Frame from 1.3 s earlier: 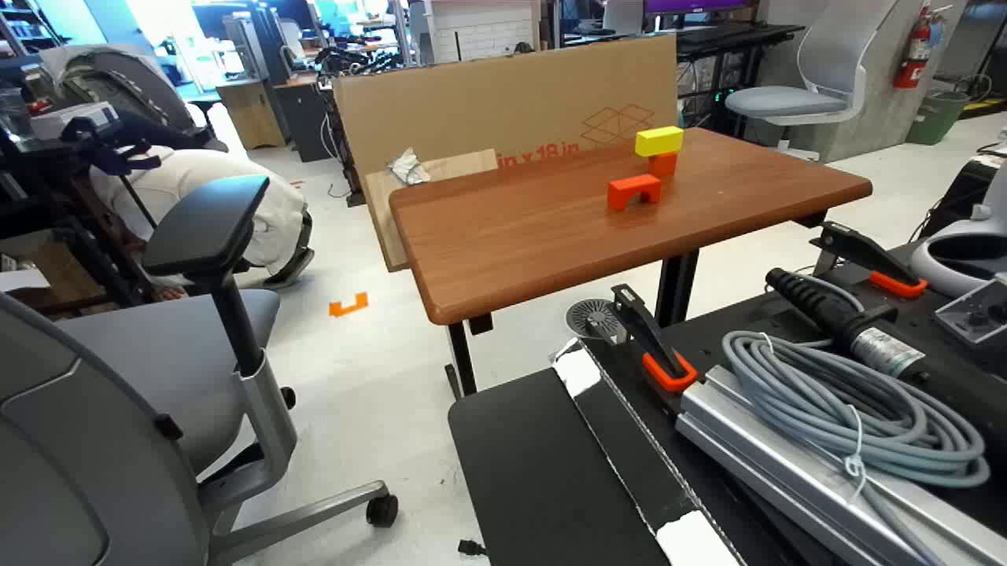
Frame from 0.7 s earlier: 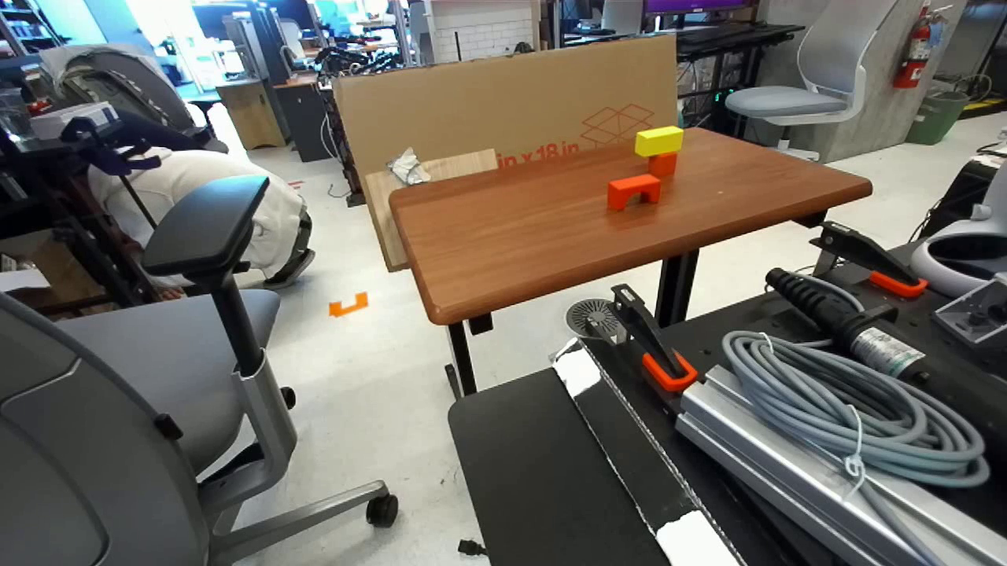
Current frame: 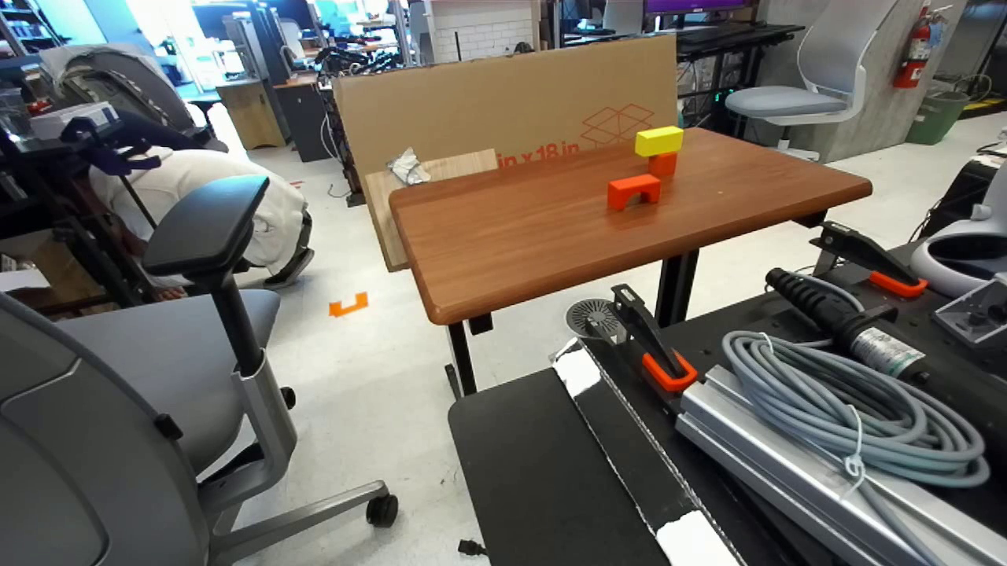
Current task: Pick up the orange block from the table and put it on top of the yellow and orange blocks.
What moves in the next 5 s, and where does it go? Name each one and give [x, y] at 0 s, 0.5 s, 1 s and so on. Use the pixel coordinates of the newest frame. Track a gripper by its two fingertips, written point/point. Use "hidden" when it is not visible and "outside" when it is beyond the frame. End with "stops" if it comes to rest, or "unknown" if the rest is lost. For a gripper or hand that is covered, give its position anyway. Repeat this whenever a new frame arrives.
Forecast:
orange arch block: [634, 192] [634, 192] [634, 192] [634, 192] [634, 192] [634, 192] [634, 192] [634, 192] [638, 188] [642, 184] [684, 147]
black robot gripper: outside outside outside outside [722, 126]/[799, 90] [690, 139]/[762, 112] [647, 158]/[712, 143] [621, 178]/[682, 168] [621, 182]/[675, 172] [623, 186]/[668, 175] [663, 152]/[706, 140]

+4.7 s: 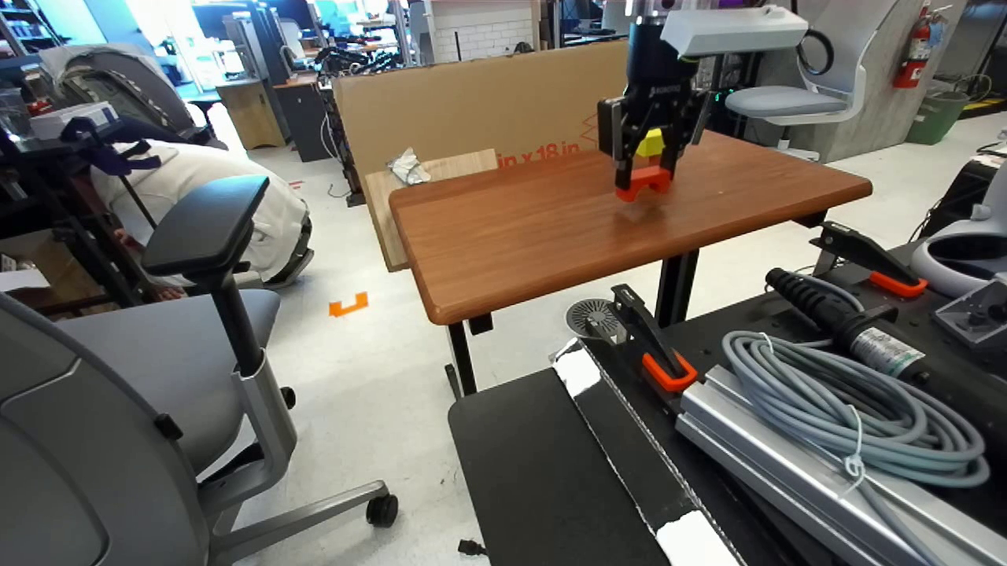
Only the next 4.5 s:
orange arch block: [644, 182] [704, 130] [721, 97] [714, 90] [693, 107] [686, 115] [683, 109] [677, 105] [669, 108] [660, 116]
black robot gripper: [623, 187]/[666, 176] [683, 135]/[726, 122] [703, 100]/[743, 88] [698, 91]/[736, 80] [677, 109]/[714, 98] [671, 117]/[706, 106] [666, 111]/[703, 100] [659, 107]/[697, 96] [651, 109]/[690, 99] [643, 116]/[681, 107]

